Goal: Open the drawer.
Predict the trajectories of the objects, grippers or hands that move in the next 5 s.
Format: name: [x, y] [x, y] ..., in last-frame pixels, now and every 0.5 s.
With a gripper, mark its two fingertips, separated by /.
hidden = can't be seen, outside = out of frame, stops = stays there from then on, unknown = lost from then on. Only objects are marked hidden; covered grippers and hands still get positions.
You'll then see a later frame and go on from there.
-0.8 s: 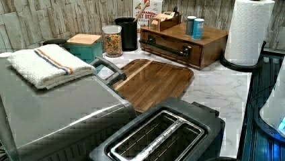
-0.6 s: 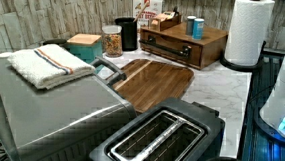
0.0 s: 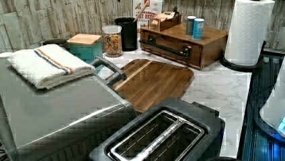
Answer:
black robot gripper: outside outside [133, 17]/[149, 14] [144, 26]/[159, 21] [145, 32]/[160, 27] [144, 37]/[159, 31] [142, 40]/[157, 35] [144, 45]/[159, 40] [146, 50]/[161, 45] [146, 54]/[161, 48] [146, 56]/[160, 50]

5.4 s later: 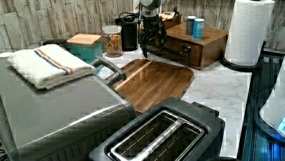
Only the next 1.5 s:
wooden drawer with black handle: [181, 43] [173, 47] [159, 53] [157, 54]
black robot gripper: [146, 58]/[160, 52] [134, 62]/[151, 57] [114, 69]/[133, 64] [111, 70]/[130, 65]

